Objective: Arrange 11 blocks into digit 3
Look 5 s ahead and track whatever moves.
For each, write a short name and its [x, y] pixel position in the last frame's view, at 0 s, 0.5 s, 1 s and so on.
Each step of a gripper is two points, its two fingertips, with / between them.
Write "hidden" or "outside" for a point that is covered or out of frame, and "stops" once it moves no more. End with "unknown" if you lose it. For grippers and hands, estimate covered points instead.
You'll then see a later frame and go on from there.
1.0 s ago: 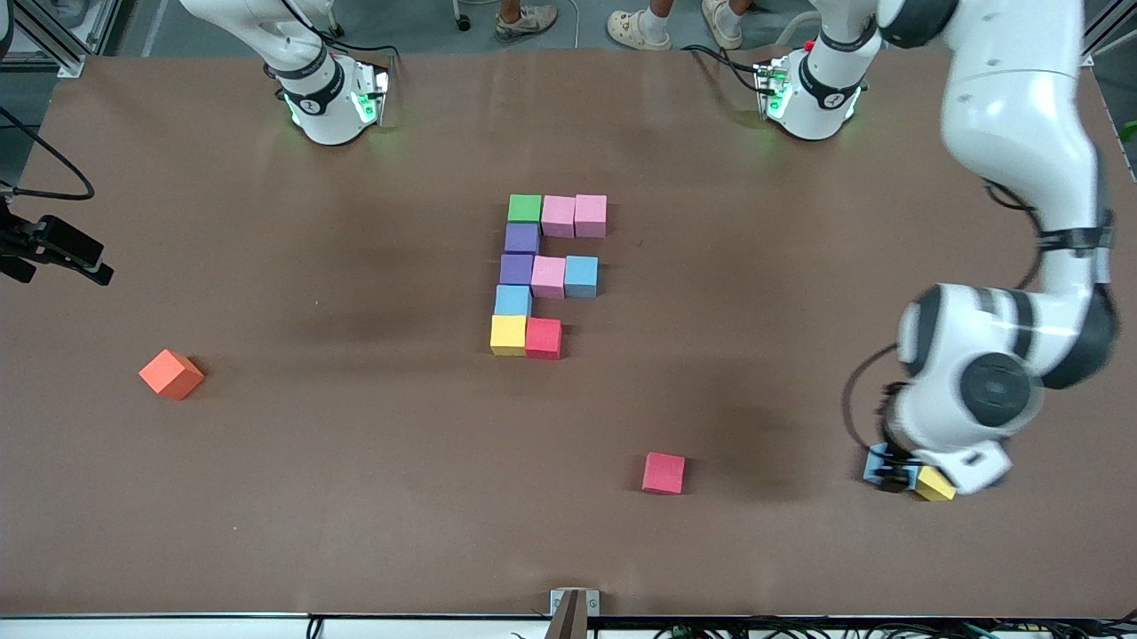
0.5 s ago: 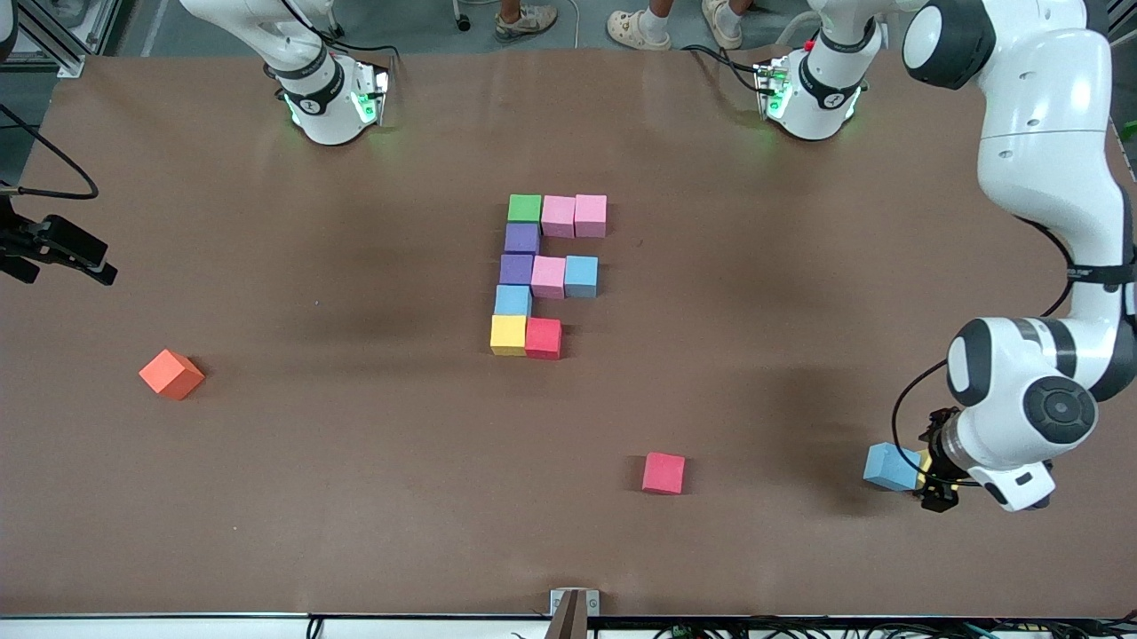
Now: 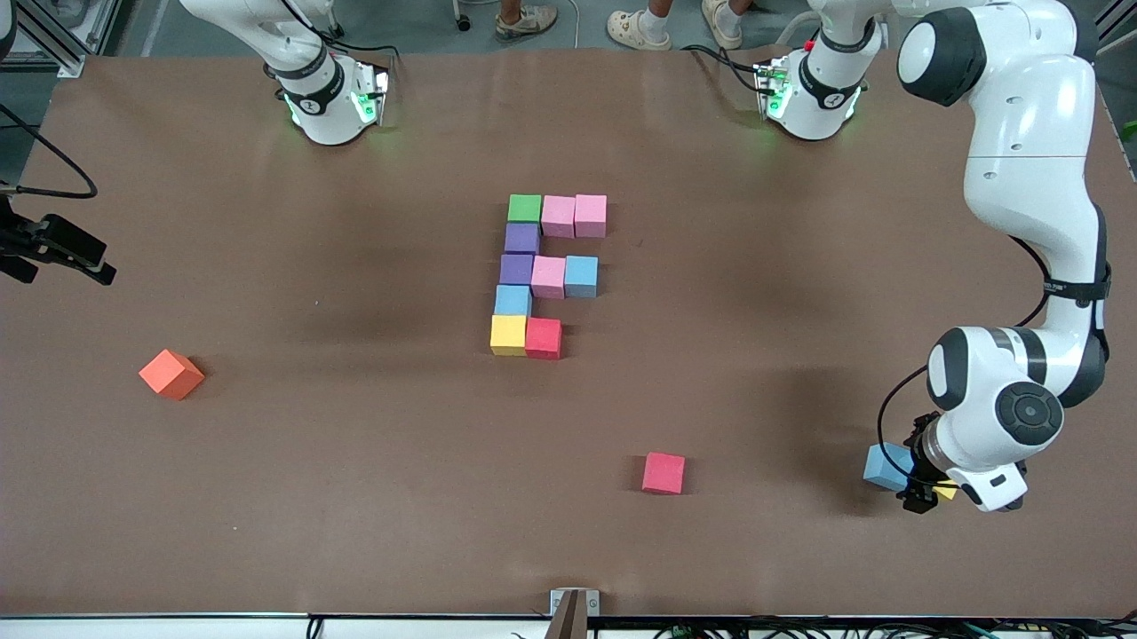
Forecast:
light blue block: [890, 467] [889, 464] [821, 448] [685, 403] [610, 360] [587, 343] [577, 338] stops
robot's left gripper: [905, 497]/[910, 449] [891, 489]/[897, 447] [836, 463]/[838, 452] [671, 405]/[672, 395] [607, 361]/[606, 351] [585, 345]/[584, 336] stops

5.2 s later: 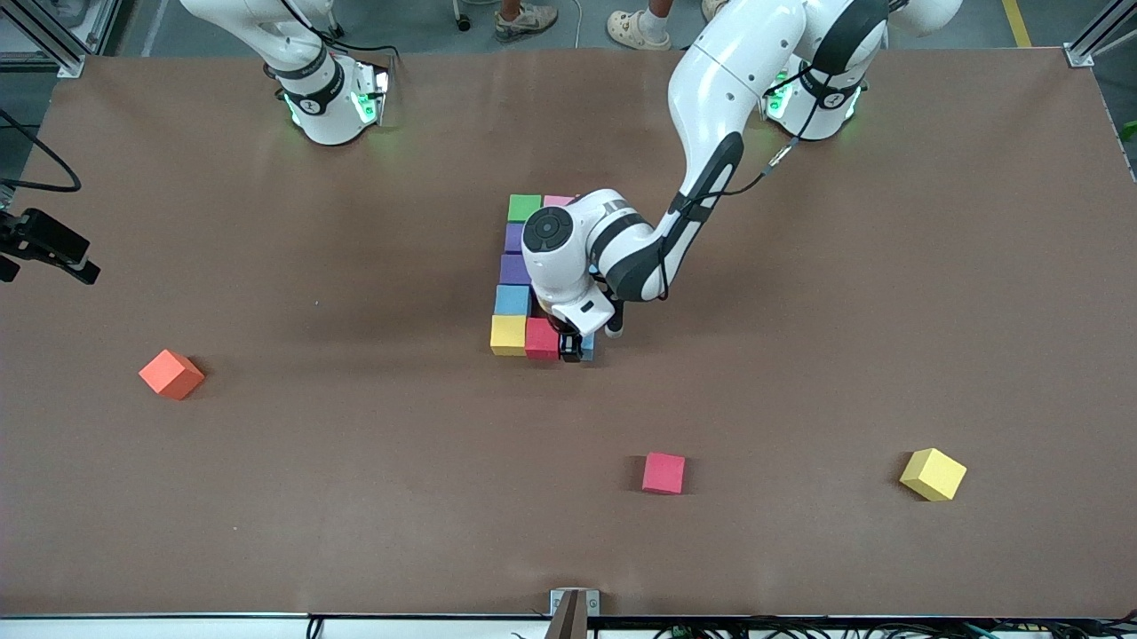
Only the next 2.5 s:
robot's left gripper: [576, 348]/[577, 337] [569, 365]/[572, 322] [691, 396]/[712, 345] [890, 411]/[934, 368] [983, 299]/[1053, 277] [1007, 244]/[1079, 226]

